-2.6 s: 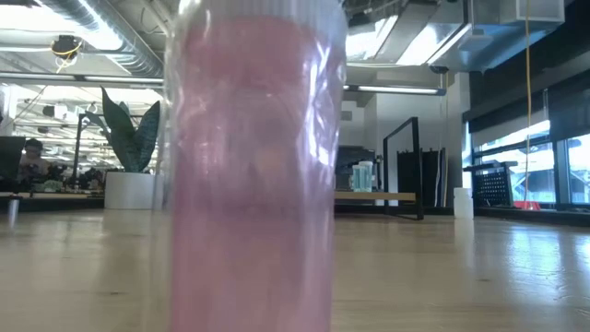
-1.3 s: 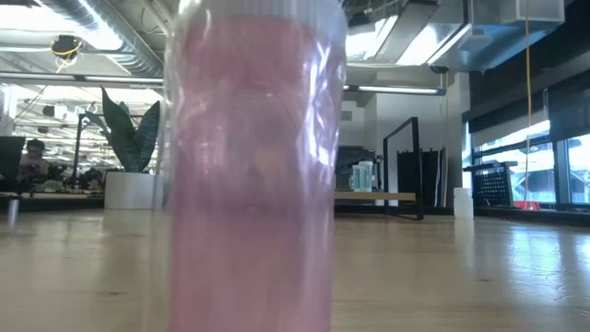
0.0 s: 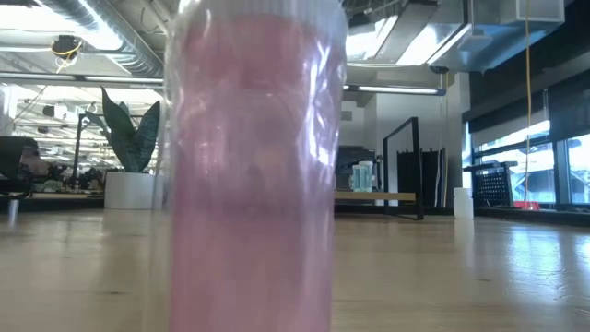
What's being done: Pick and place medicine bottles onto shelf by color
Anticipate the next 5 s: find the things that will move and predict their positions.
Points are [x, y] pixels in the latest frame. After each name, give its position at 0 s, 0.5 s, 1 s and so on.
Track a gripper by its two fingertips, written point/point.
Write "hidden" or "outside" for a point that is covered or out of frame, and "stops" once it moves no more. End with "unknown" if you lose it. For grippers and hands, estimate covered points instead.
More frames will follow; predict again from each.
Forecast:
left gripper: outside outside outside [217, 0]/[198, 81] [230, 0]/[207, 81] [221, 0]/[201, 85] [217, 0]/[201, 97] [220, 0]/[210, 102] [225, 35]/[214, 115] [243, 55]/[221, 133] [247, 50]/[222, 142]

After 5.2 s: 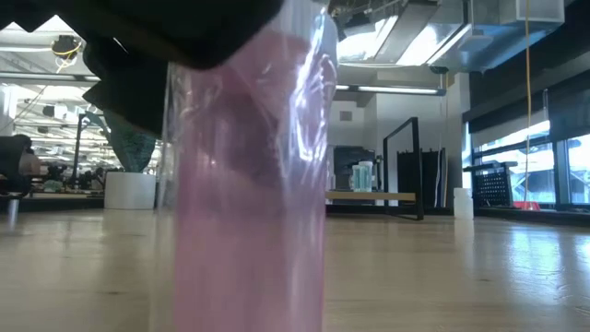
pink medicine bottle: [248, 172] [251, 173] [269, 178] [276, 114] [274, 37] [293, 27] [303, 68] [313, 107] [313, 110] [318, 119] [325, 131]
left gripper: [247, 46]/[221, 146] [279, 89]/[230, 141] [300, 112]/[240, 145] [300, 33]/[247, 85] [286, 0]/[250, 27] [306, 19]/[275, 20] [313, 59]/[290, 61] [320, 96]/[305, 101] [320, 101]/[305, 104] [325, 110]/[310, 113] [332, 121]/[318, 124]
right gripper: outside outside outside outside outside outside outside [370, 24]/[375, 27] [371, 38]/[376, 41] stops

